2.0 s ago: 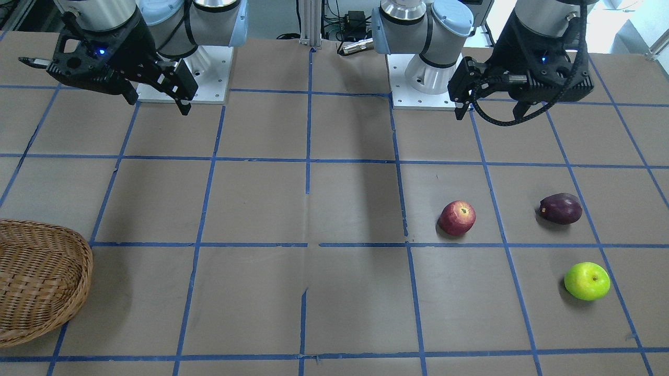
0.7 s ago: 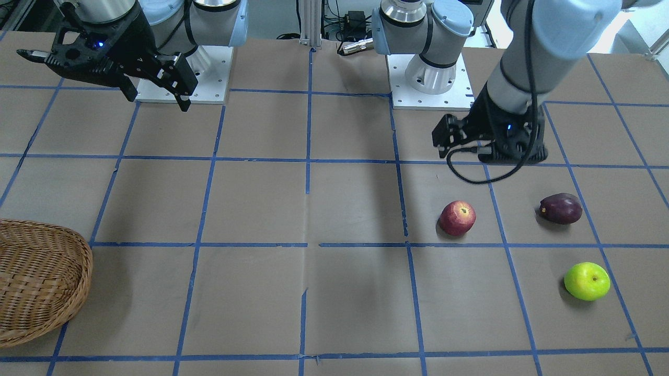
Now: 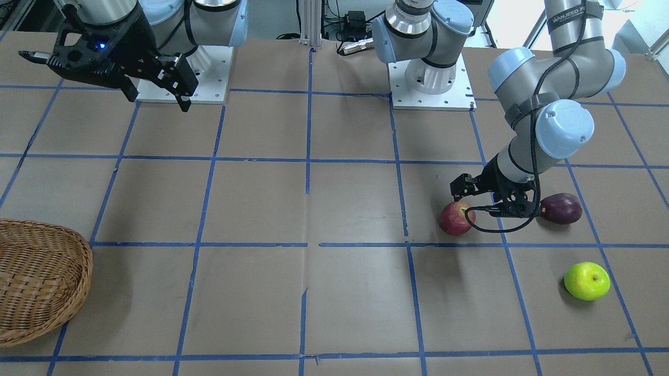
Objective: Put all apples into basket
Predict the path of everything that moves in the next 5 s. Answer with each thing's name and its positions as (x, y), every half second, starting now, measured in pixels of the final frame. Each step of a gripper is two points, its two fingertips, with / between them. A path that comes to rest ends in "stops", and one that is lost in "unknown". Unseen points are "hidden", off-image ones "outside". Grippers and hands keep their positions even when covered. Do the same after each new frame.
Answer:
red apple: (457, 218) (457, 218) (457, 218) (459, 221) (435, 223) (365, 219) (316, 222) (304, 232) (303, 235) stops
robot's left gripper: (491, 199)/(455, 198) (483, 209)/(449, 207) (474, 211)/(441, 208) (470, 217)/(441, 215) (464, 224)/(437, 224) (384, 215)/(356, 215) (327, 216)/(297, 218) (319, 226)/(287, 229) (328, 237)/(289, 242) (437, 231)/(396, 237) (557, 216)/(521, 215)
robot's right gripper: (186, 109)/(138, 100) (186, 109)/(138, 100) (183, 107)/(134, 97) (183, 108)/(134, 97) (183, 108)/(134, 97) (182, 108)/(133, 98) (173, 117)/(126, 106) (159, 139)/(113, 126) (163, 163)/(119, 150) (188, 188)/(144, 177) (250, 207)/(206, 200)

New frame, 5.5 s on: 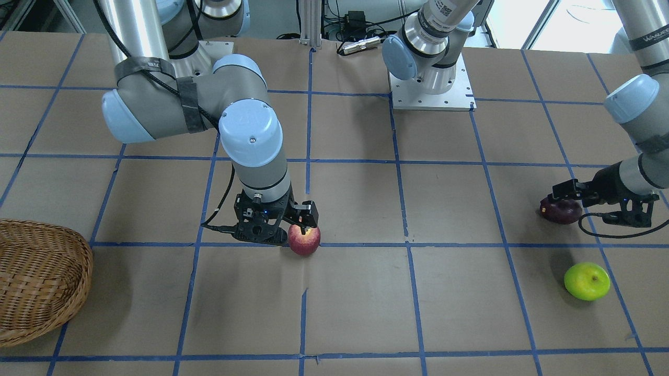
red apple: (304, 239) (305, 240) (306, 241) (301, 241) (267, 237) (233, 234) (90, 233) (23, 246) (20, 270) (16, 294) (15, 307)
dark purple apple: (560, 209) (562, 209) (563, 209) (565, 209) (568, 210) (571, 211) (571, 211) (531, 220) (457, 235) (383, 250) (326, 254)
robot's left gripper: (580, 204)/(548, 200) (575, 202)/(545, 199) (574, 205)/(544, 201) (580, 206)/(549, 202) (581, 207)/(550, 204) (587, 208)/(555, 205) (588, 210)/(556, 206) (586, 211)/(556, 206) (548, 232)/(512, 225) (432, 248)/(394, 249) (339, 245)/(302, 249)
robot's right gripper: (301, 229)/(260, 225) (315, 232)/(277, 227) (325, 234)/(288, 230) (324, 239)/(289, 236) (320, 238)/(289, 235) (261, 233)/(226, 228) (106, 236)/(66, 233) (22, 240)/outside (32, 262)/outside (43, 275)/(3, 278) (43, 281)/outside

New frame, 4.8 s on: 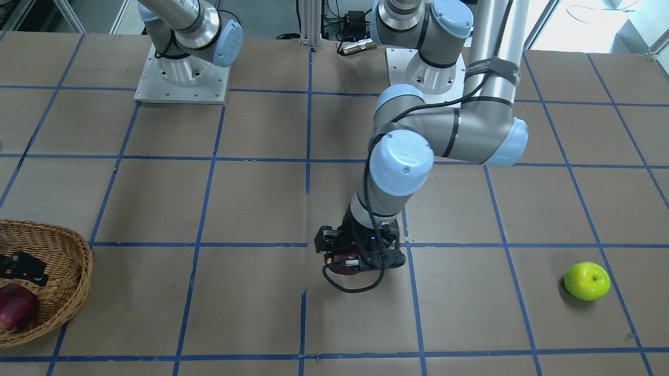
dark purple apple: (345, 258) (305, 251) (299, 251) (299, 252) (299, 252) (299, 252) (299, 252) (299, 252) (299, 252) (299, 252) (285, 251)
robot's left gripper: (372, 250)/(334, 254) (324, 240)/(287, 244) (322, 237)/(286, 241) (343, 236)/(303, 243) (456, 241)/(413, 244) (570, 238)/(526, 240) (621, 252)/(580, 252) (623, 270)/(583, 270) (614, 277)/(575, 275) (605, 278)/(567, 276) (600, 279)/(564, 277)
robot's right gripper: (43, 282)/outside (42, 269)/outside (55, 235)/(6, 241) (97, 225)/(47, 229) (163, 231)/(116, 230) (257, 258)/(214, 251) (311, 258)/(273, 248) (318, 254)/(279, 246) (318, 249)/(279, 248) stops

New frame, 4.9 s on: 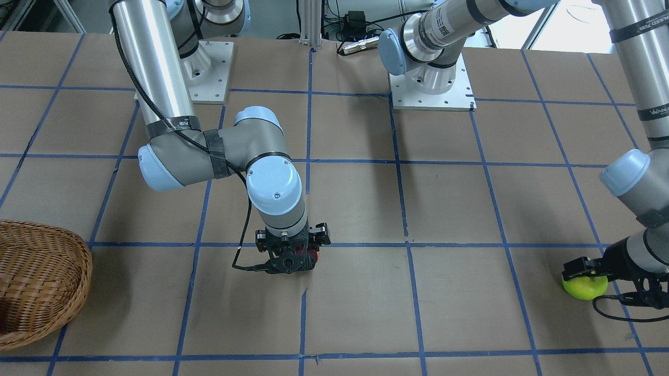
dark purple apple: (299, 252) (227, 248) (155, 244) (83, 241) (35, 251) (1, 259) stops
green apple: (585, 281) (529, 279) (473, 277) (416, 275) (355, 267) (308, 260) stops
robot's left gripper: (601, 279)/(565, 277) (598, 280)/(564, 279) (564, 286)/(526, 280) (442, 273)/(401, 268) (353, 254)/(314, 251) (328, 255)/(293, 255) (326, 247)/(289, 247) (342, 241)/(301, 242) (433, 207)/(385, 207) (489, 149)/(433, 148) (498, 137)/(445, 137)
robot's right gripper: (315, 246)/(278, 250) (314, 247)/(279, 251) (274, 243)/(234, 244) (111, 235)/(66, 232) (25, 236)/outside (4, 255)/outside outside outside (47, 238)/outside (188, 248)/(145, 238) (293, 256)/(255, 244)

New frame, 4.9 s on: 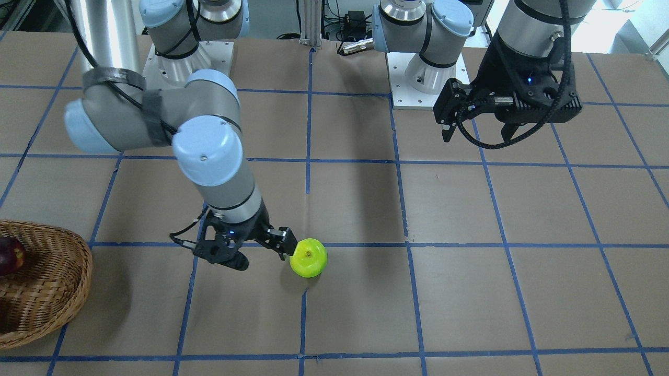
green apple: (307, 258) (309, 259) (309, 260) (304, 261) (285, 262) (234, 263) (93, 263) (14, 257) (11, 273) (23, 273) (43, 262)
robot's right gripper: (277, 254)/(238, 242) (320, 259)/(282, 248) (328, 261)/(291, 251) (326, 261)/(290, 251) (327, 264)/(292, 255) (263, 261)/(221, 252) (122, 260)/(72, 257) (33, 252)/outside (29, 273)/outside (32, 277)/outside (32, 235)/outside

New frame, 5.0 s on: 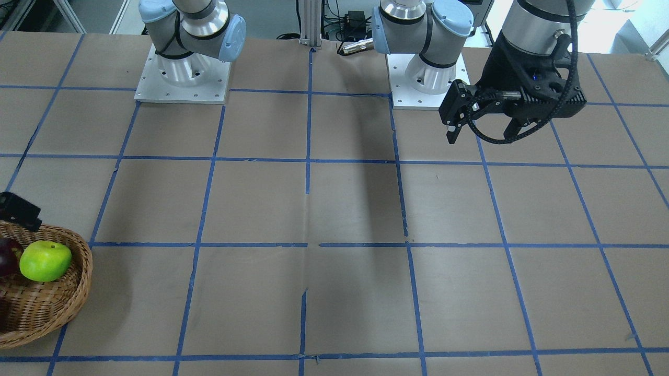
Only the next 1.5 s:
robot's right gripper: (36, 229)/outside (123, 168)/(66, 161) (175, 134)/(120, 129) (182, 127)/(130, 124)

